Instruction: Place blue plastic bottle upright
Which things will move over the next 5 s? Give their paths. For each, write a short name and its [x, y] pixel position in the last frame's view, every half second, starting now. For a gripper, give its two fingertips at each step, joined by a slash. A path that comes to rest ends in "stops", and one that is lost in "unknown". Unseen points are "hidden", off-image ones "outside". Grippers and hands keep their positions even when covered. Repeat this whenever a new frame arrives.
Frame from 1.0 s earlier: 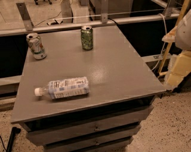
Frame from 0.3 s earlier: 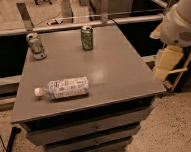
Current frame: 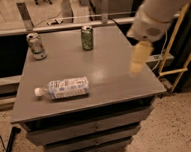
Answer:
clear plastic bottle with blue label: [64, 88] [64, 88] [64, 88] [64, 88] [64, 88] [63, 88] [62, 87] [63, 84] [71, 78] [83, 69] [86, 68]
robot gripper with yellow fingers: [133, 75]/[129, 36] [100, 76]/[98, 40] [73, 82]/[72, 45] [60, 93]/[59, 55] [54, 103]/[53, 64] [54, 103]/[53, 69] [53, 100]/[51, 78] [54, 96]/[52, 81] [62, 89]/[61, 75] [73, 77]/[73, 63] [75, 74]/[76, 60]

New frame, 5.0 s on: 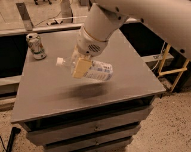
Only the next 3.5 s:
clear plastic bottle with blue label: [86, 68] [83, 57] [84, 45] [82, 47] [77, 53] [73, 62] [72, 66] [71, 68]
robot gripper with yellow fingers: [75, 74]/[76, 60] [73, 61]/[75, 47] [77, 49]/[78, 33] [75, 51]/[75, 35] [71, 55]/[72, 40] [67, 63]/[68, 49] [66, 70]/[67, 52] [67, 75]/[67, 53]

